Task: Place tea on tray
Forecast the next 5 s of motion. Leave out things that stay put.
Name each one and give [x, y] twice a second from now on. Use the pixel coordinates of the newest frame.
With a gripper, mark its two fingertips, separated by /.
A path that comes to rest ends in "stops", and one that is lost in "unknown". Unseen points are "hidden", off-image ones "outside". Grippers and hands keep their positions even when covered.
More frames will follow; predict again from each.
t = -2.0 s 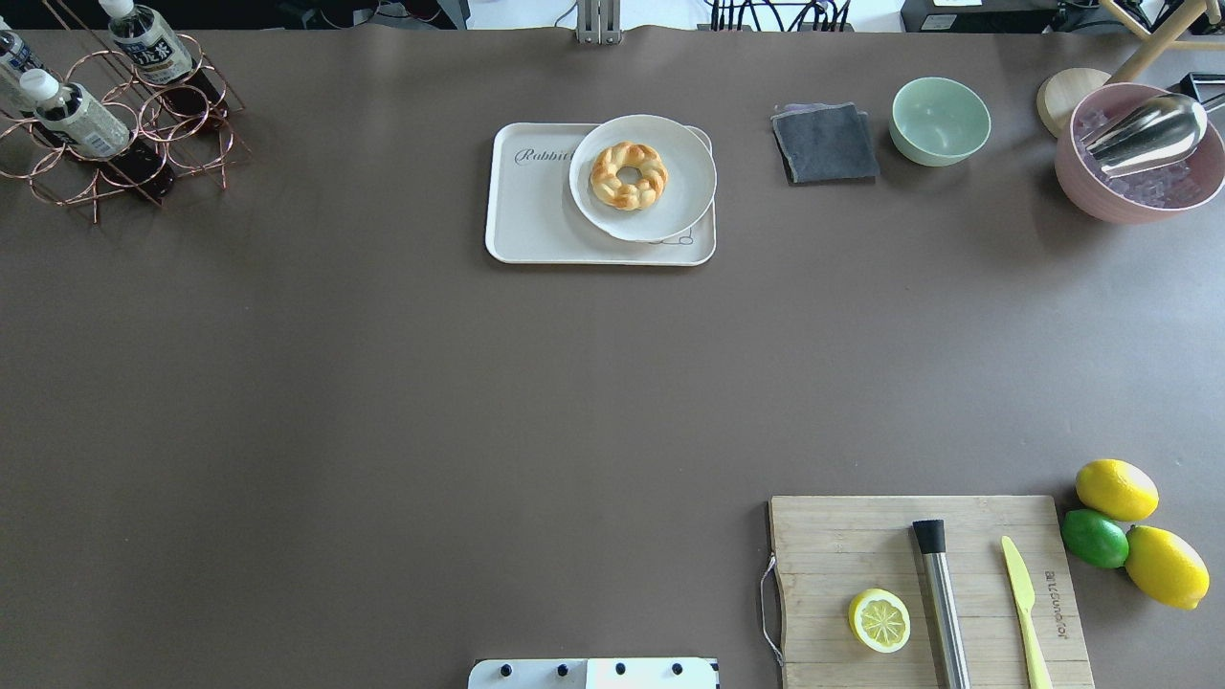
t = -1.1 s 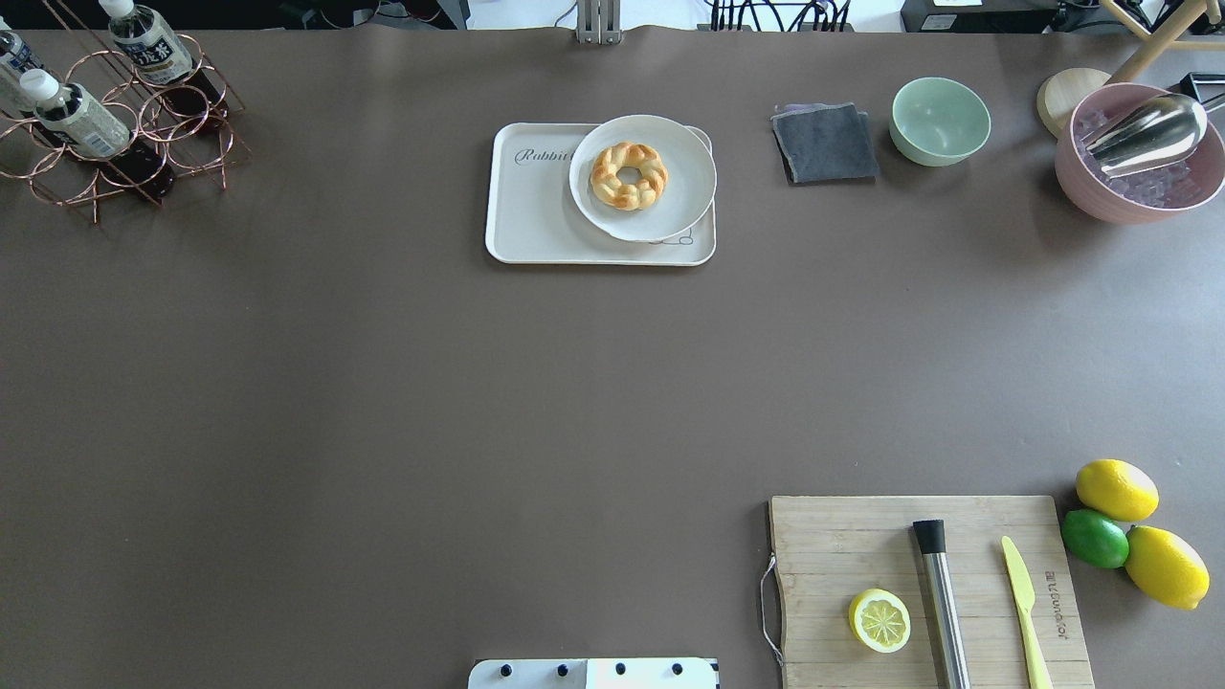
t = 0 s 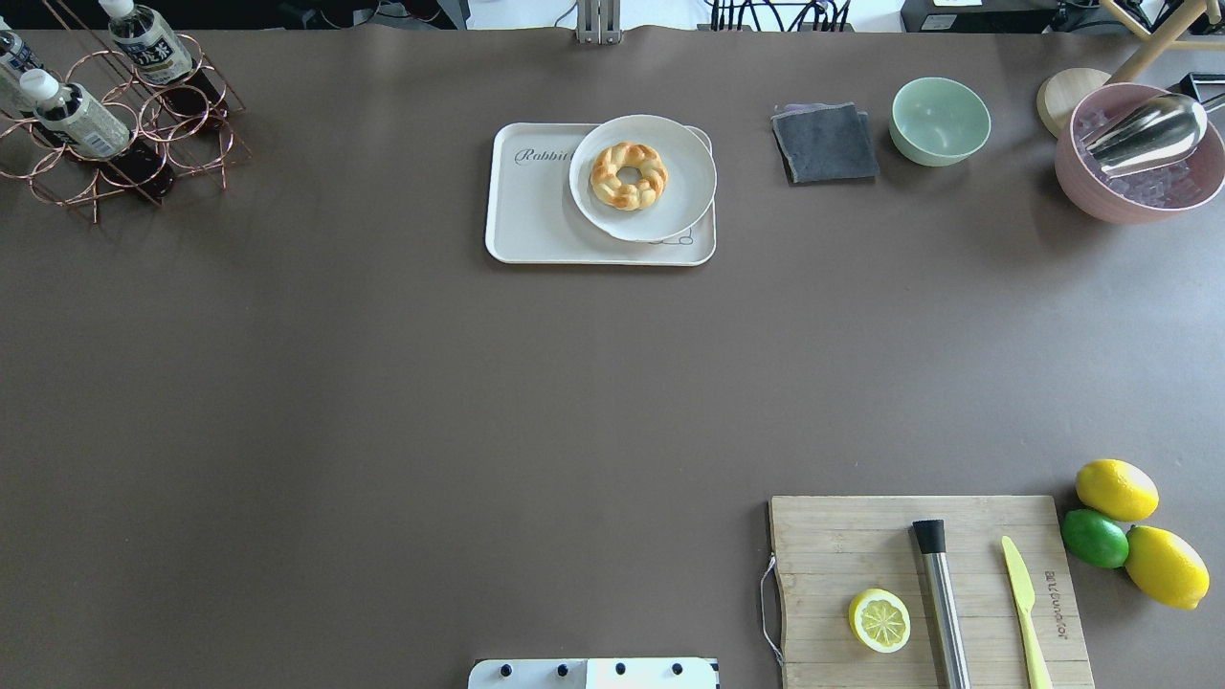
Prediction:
robot's left gripper: outside outside outside outside outside outside outside outside outside outside/[42, 122] [5, 110]/[89, 105]

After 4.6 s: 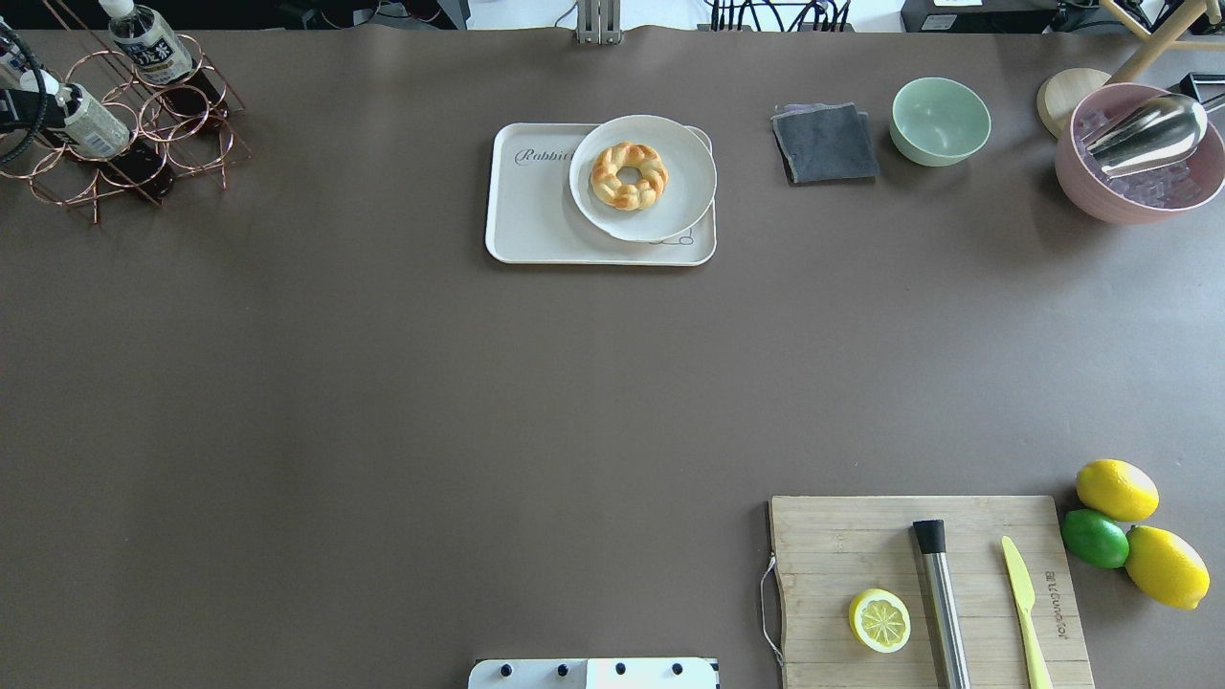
tea bottle with white cap: [101, 136] [101, 136] [101, 136] [101, 136] [101, 136] [101, 136] [101, 136] [94, 124] [64, 89] [13, 33] [68, 23]
robot's left gripper: outside/[49, 119] [8, 109]/[91, 104] [14, 105]/[96, 105] [1, 105]/[83, 109] outside/[67, 94] outside/[63, 93] [19, 87]/[57, 88] outside/[27, 51] outside outside outside

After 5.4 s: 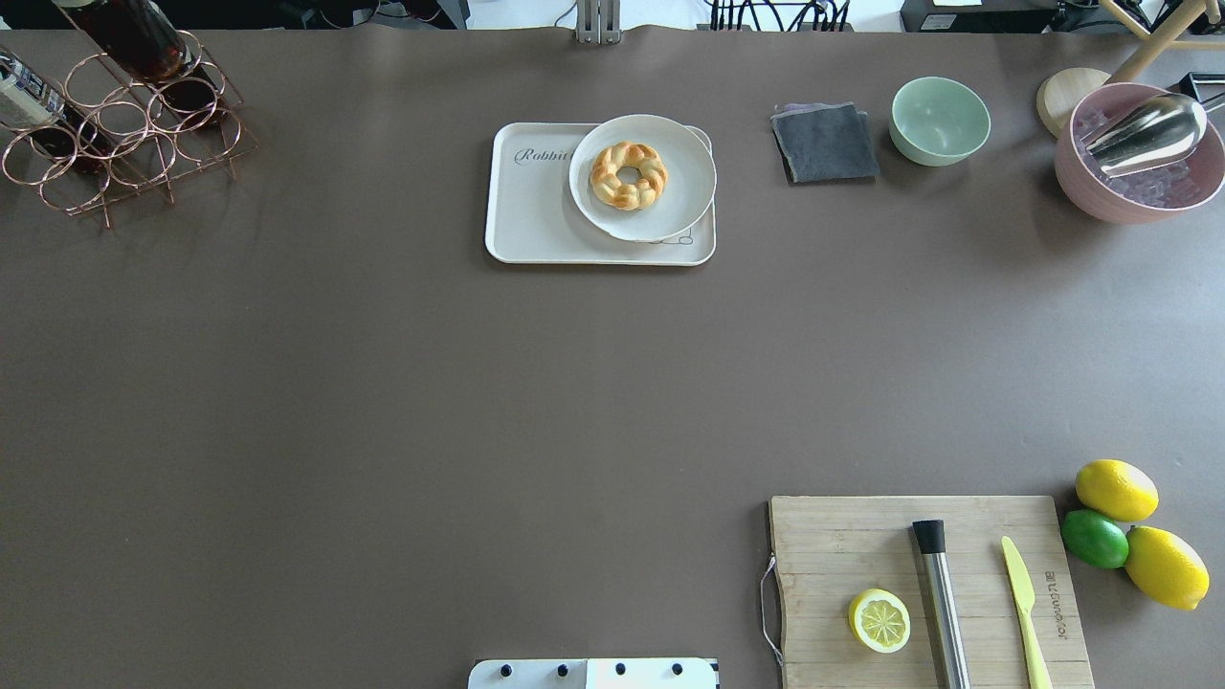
tea bottle with white cap: [115, 19] [414, 144] [492, 193] [553, 237] [576, 271] [599, 305] [608, 321] [607, 334] stops
robot's left gripper: outside [379, 95]/[413, 93] [497, 159]/[529, 159] [556, 227]/[587, 228] [569, 253]/[600, 254] [576, 279]/[607, 281] [576, 294]/[607, 296] [572, 298]/[603, 301] [573, 304]/[606, 307] [545, 301]/[634, 308] [540, 264]/[636, 274]

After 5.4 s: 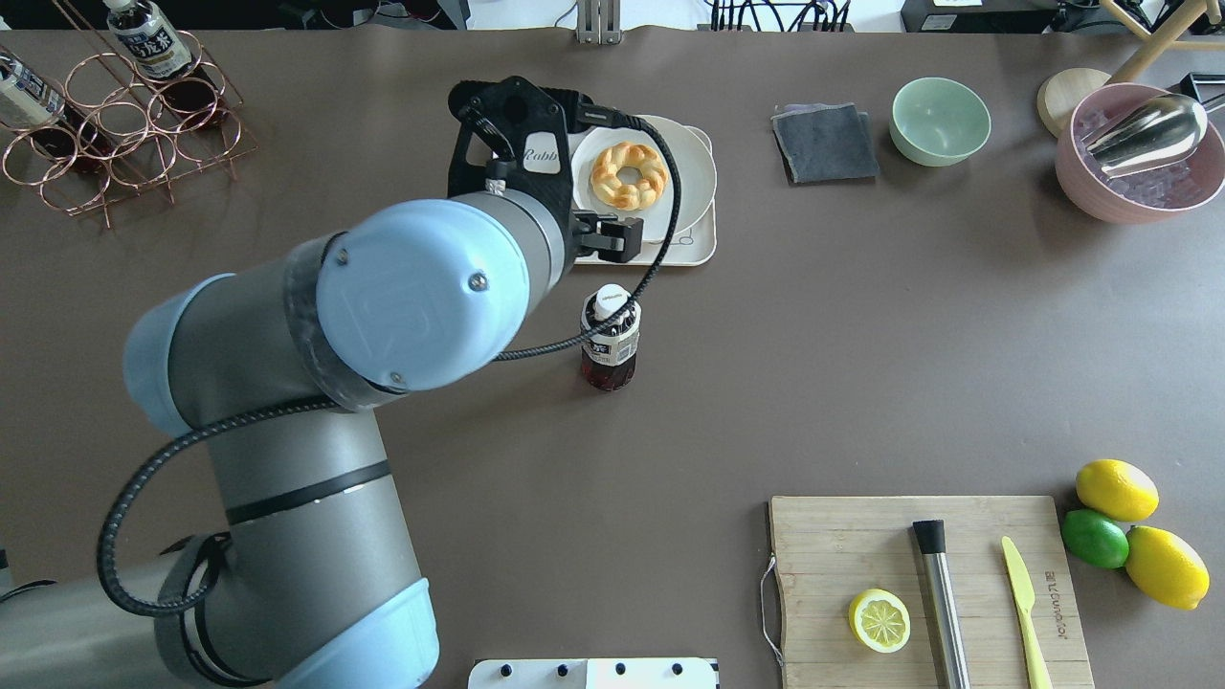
robot's left gripper: [478, 197]/[575, 210] [264, 147]/[361, 151] [16, 156]/[119, 159] outside outside outside outside outside outside outside outside
robot's right gripper: outside outside outside outside [1035, 195]/[1113, 198] [831, 208]/[914, 216] [717, 235]/[805, 247] [634, 276]/[729, 286] [599, 314]/[691, 315] [573, 303]/[659, 303] [567, 295]/[650, 295]

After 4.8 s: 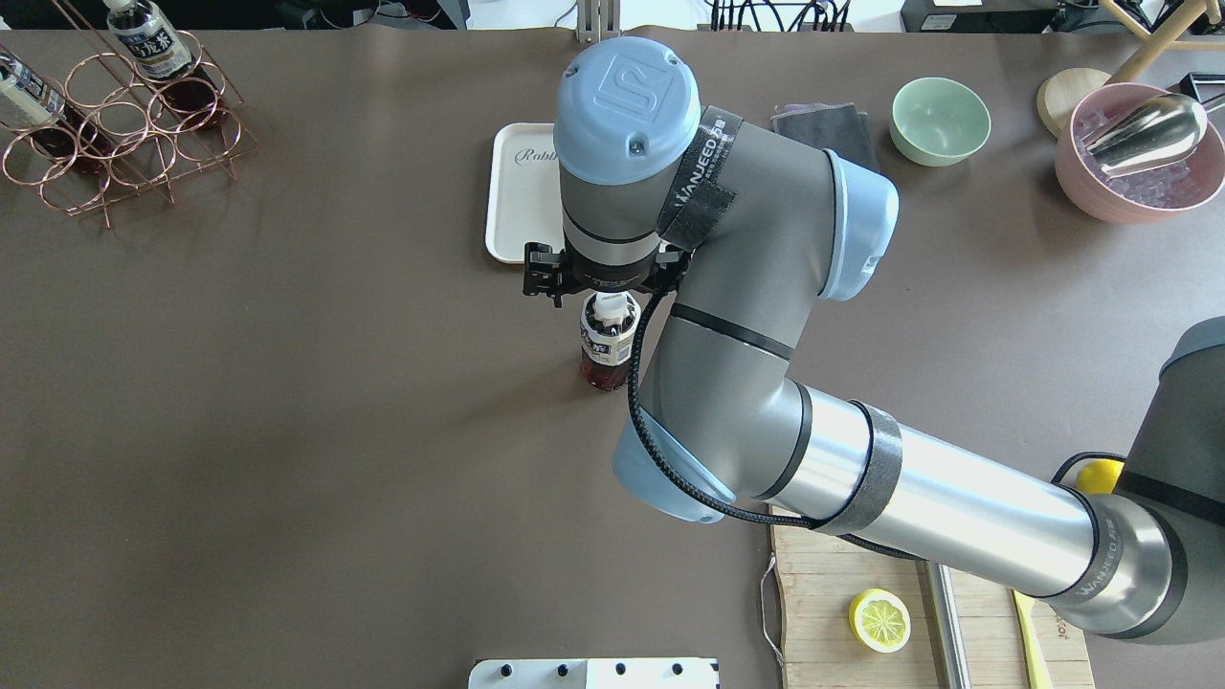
tea bottle with white cap: [609, 339] [609, 339] [609, 337] [607, 326] [606, 314] [605, 308] hidden [523, 129] [524, 139] stops
robot's right gripper: [565, 295]/[651, 295] [575, 296]/[646, 297] [594, 300]/[642, 301] [606, 300]/[636, 301] [599, 268]/[631, 270] [534, 176]/[567, 178] [519, 91]/[550, 91] [507, 68]/[536, 68] [502, 77]/[531, 77] [503, 79]/[533, 79] [483, 63]/[563, 63]

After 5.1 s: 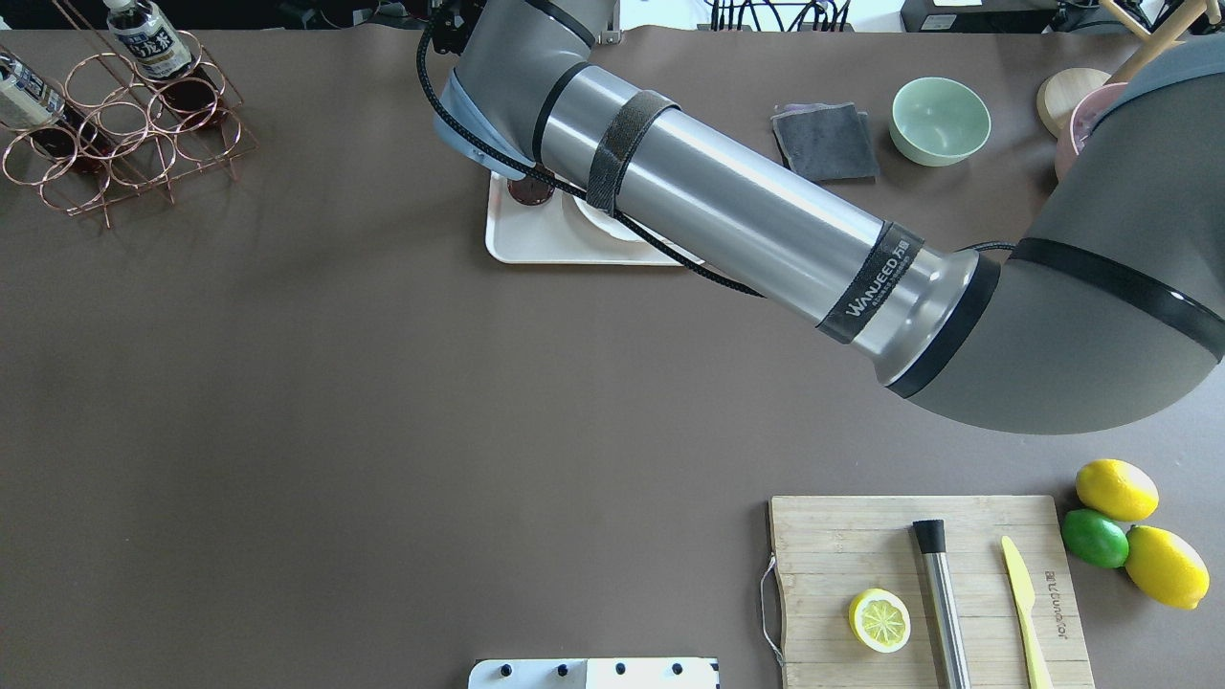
robot's right gripper: [484, 55]/[565, 55] [547, 4]/[641, 2] [829, 80]/[925, 61] [1107, 155]/[1200, 120] outside outside outside outside outside outside outside

